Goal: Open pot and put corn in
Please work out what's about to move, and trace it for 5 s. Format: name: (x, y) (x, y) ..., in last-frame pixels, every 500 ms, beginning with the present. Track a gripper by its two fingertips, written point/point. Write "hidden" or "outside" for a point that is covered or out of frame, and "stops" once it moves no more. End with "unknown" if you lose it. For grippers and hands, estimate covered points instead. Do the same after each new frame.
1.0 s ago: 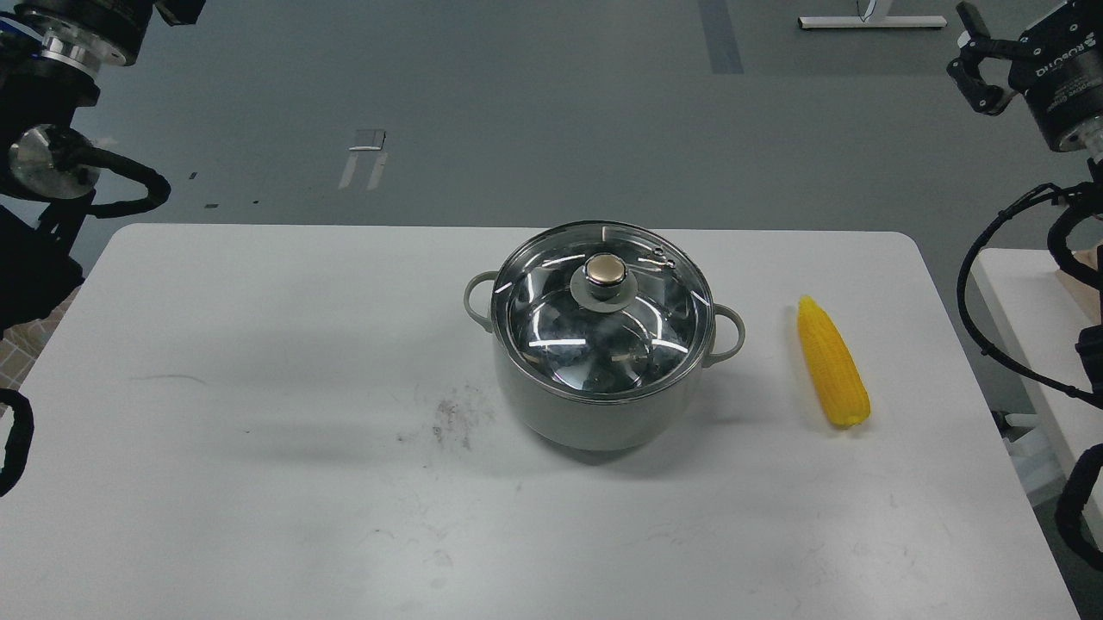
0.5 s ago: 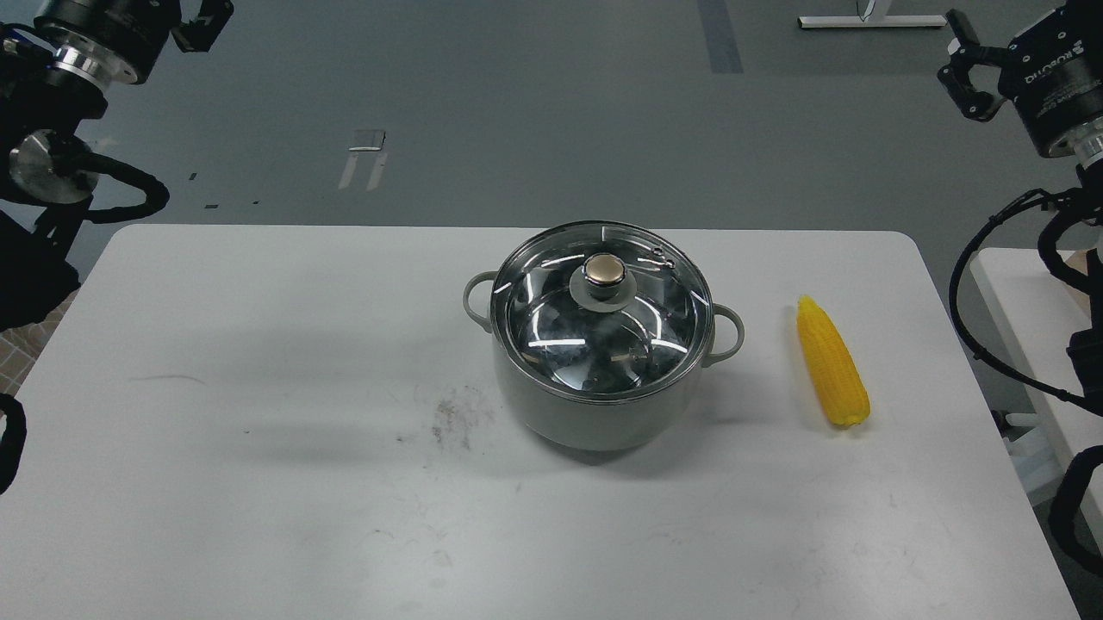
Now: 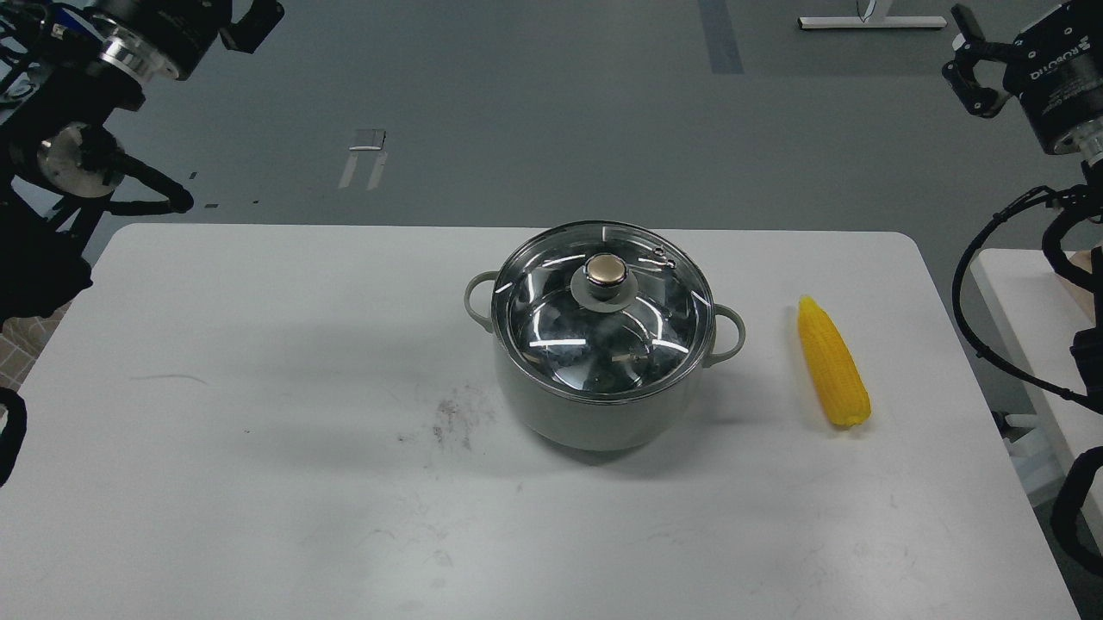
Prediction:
glass pot lid: (601, 310) (601, 310) (601, 310) (601, 310) (603, 310) (597, 215) (317, 252) (276, 347) (256, 375) stops
robot's left gripper: outside (608, 96)/(561, 82) (637, 279)/(604, 221) (629, 299)/(603, 258) (626, 291)/(613, 272) (620, 193)/(605, 174) (318, 204)/(302, 191) (291, 318)/(274, 308) (273, 353)/(230, 331) (274, 284)/(219, 271) outside
robot's right gripper: outside/(965, 5) outside/(972, 14) outside/(974, 22) outside/(975, 22) outside/(972, 23) outside/(973, 22) outside/(975, 32) outside/(973, 41) outside/(970, 47) outside/(1008, 69) (1050, 25)/(1038, 104)

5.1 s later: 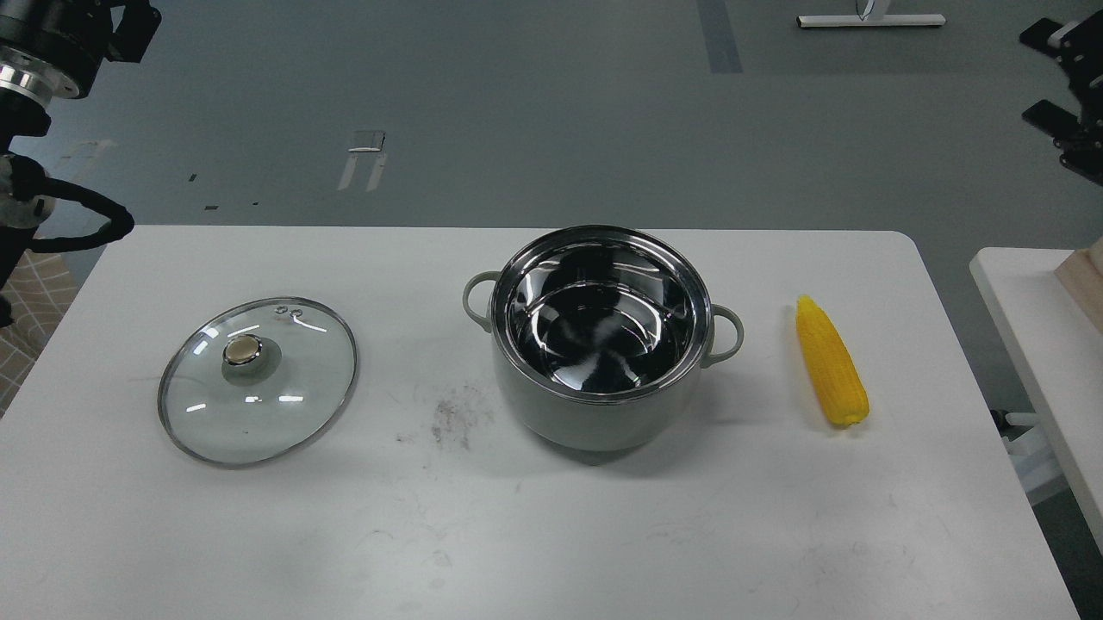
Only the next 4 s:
yellow corn cob: (832, 363) (833, 363) (844, 359) (821, 252) (636, 212) (588, 308) (614, 336) stops
robot's right gripper: (1021, 44)/(1027, 114) (817, 285)/(878, 291) (827, 351)/(845, 350) (826, 232)/(826, 232) (582, 200)/(590, 199) (575, 287)/(611, 271) (573, 278)/(636, 250) outside outside

